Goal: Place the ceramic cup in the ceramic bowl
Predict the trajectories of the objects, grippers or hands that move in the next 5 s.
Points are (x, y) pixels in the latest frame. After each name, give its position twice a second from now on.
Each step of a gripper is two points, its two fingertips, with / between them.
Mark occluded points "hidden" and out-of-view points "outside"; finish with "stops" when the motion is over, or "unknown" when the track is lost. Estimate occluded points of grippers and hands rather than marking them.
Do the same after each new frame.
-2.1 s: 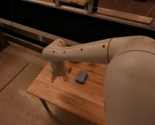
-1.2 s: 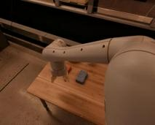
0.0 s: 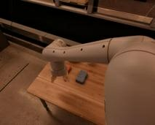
robot's right gripper: (54, 82)/(69, 80) (54, 76)/(69, 75) (62, 69)/(76, 68) (72, 63)/(86, 62) (75, 61)/(89, 61) (78, 58)/(92, 59) (88, 55)/(102, 57) (92, 52)/(105, 54) (90, 54)/(103, 56) (89, 55)/(101, 57) (90, 57)/(97, 58)

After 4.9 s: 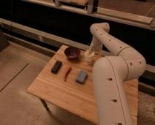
white ceramic cup: (89, 56) (89, 55) (87, 44) (81, 38) (77, 42) (75, 44) (72, 44) (71, 46) (72, 48) (72, 49) (72, 50)
robot's right gripper: (90, 57)/(98, 58) (94, 55)/(94, 55) (93, 43)/(94, 43) (84, 38)/(85, 38) (79, 42)/(80, 42) (80, 43)/(81, 43) (77, 43)/(78, 43) (76, 46)/(77, 46) (77, 48)/(78, 48) (77, 49)/(78, 49) (77, 50)/(78, 50)

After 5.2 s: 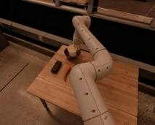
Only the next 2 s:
robot's right gripper: (75, 51)/(79, 51) (71, 51)/(84, 50) (71, 50)/(84, 50) (71, 46)/(84, 46) (72, 41)/(86, 42)

